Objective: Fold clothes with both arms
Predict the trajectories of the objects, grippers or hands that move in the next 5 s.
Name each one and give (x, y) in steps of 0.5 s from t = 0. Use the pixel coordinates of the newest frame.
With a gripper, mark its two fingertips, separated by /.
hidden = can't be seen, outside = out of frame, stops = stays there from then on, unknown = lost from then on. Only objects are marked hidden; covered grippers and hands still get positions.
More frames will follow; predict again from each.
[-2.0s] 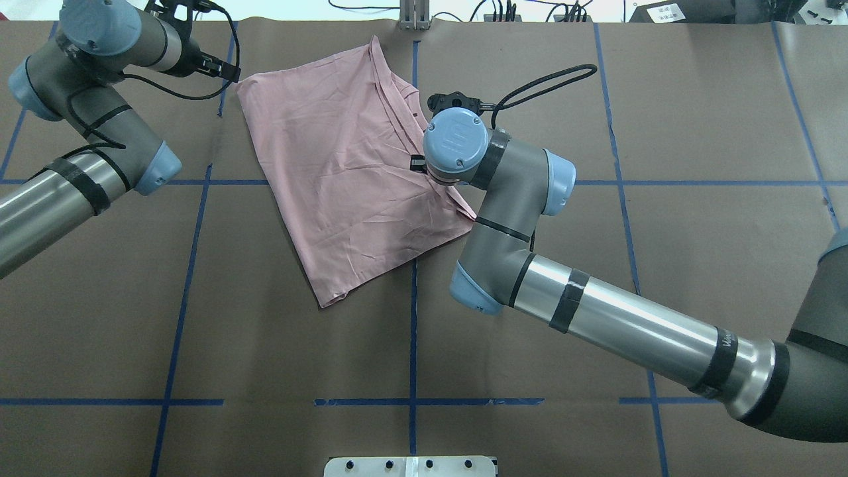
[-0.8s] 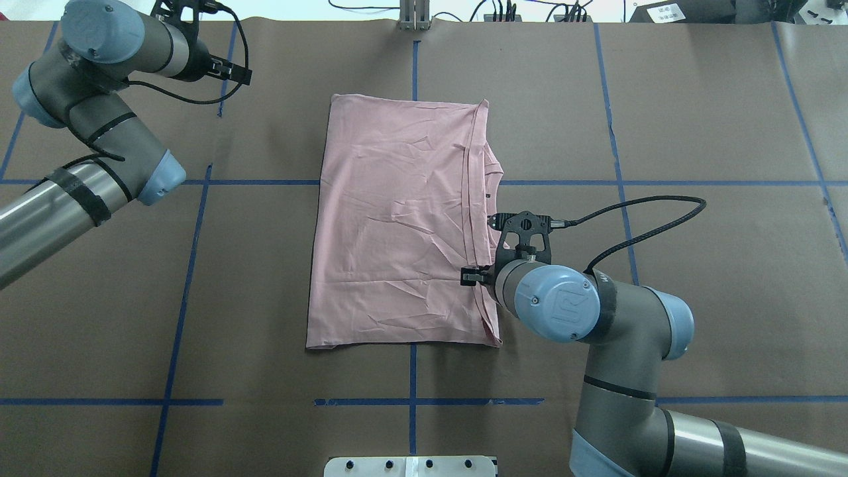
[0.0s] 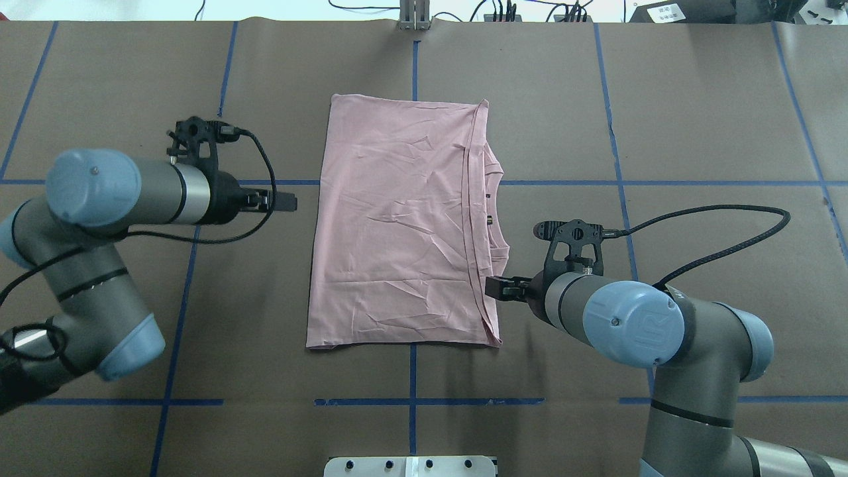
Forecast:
robot's left gripper: (252, 201)/(295, 203) (282, 299)/(324, 292) (300, 322)/(322, 315) (301, 331)/(323, 324) (304, 338)/(326, 332) (307, 338)/(326, 332) (318, 337)/(319, 337) stops
robot's right gripper: (497, 282)/(548, 285) (494, 281)/(545, 284) (494, 281)/(545, 283) (493, 281)/(544, 284) (494, 281)/(544, 284) (494, 281)/(545, 284) (494, 282)/(545, 285) (473, 287)/(523, 295) (461, 298)/(502, 308) (453, 311)/(491, 323) (455, 320)/(490, 330)

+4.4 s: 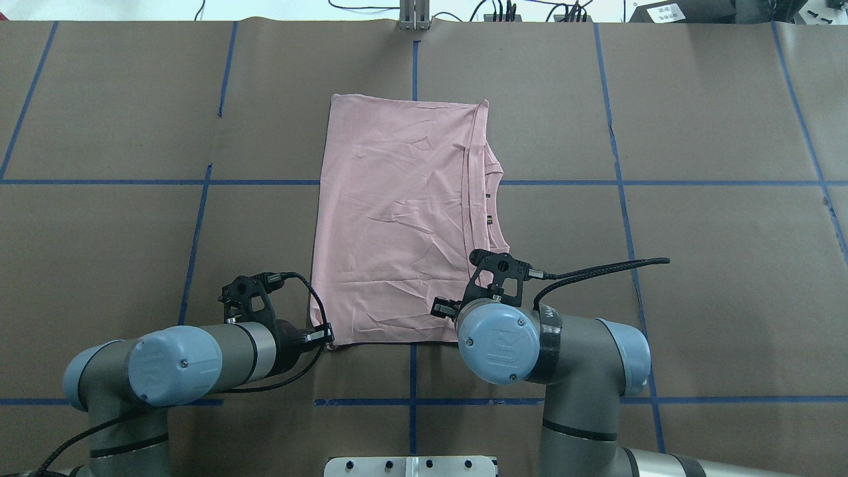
pink shirt: (404, 223) (404, 223) (404, 223) (404, 223) (404, 223) (404, 223) (404, 223) (405, 229) (400, 271) (399, 293) (399, 275)
robot's left gripper: (324, 336)/(325, 335) (324, 335)/(325, 335) (324, 335)/(324, 335) (323, 336)/(324, 335) (324, 335)/(324, 335) (324, 335)/(325, 335) (325, 335)/(325, 335) (326, 335)/(327, 334) (307, 352)/(308, 351) (314, 353)/(315, 353) (321, 267)/(322, 267)
robot's right gripper: (453, 307)/(492, 318) (454, 319)/(492, 330) (457, 322)/(487, 332) (457, 324)/(483, 333) (456, 323)/(482, 333) (461, 327)/(473, 331) (467, 328)/(468, 329) (470, 324)/(471, 325) (488, 347)/(489, 347) (493, 356)/(494, 356) (479, 304)/(481, 305)

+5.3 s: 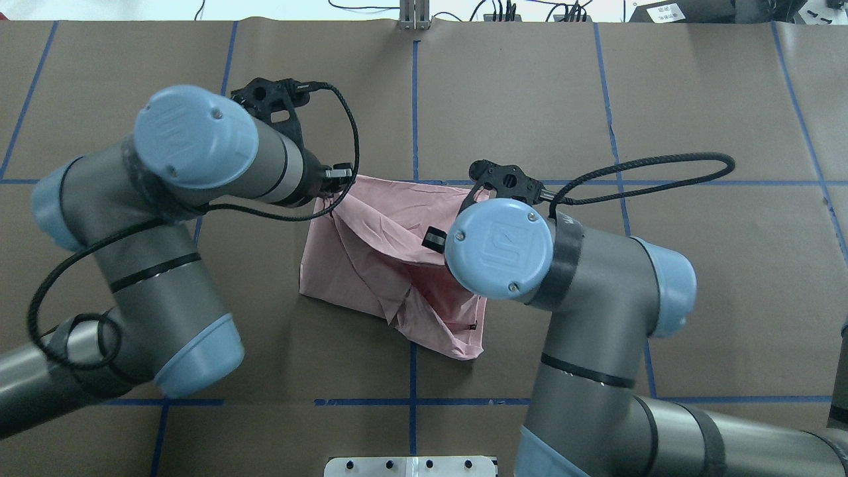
pink shirt: (399, 260) (392, 222) (390, 218) stops
robot's left gripper: (327, 192)/(328, 192) (337, 131)/(337, 131) (336, 129)/(336, 129) (323, 126)/(345, 126) (237, 119)/(283, 128) (50, 83)/(96, 110) outside outside outside outside outside
robot's right gripper: (465, 257)/(467, 257) (451, 193)/(452, 193) (450, 185)/(452, 185) (445, 174)/(467, 178) (482, 142)/(530, 147) (656, 117)/(706, 107) outside outside outside stops

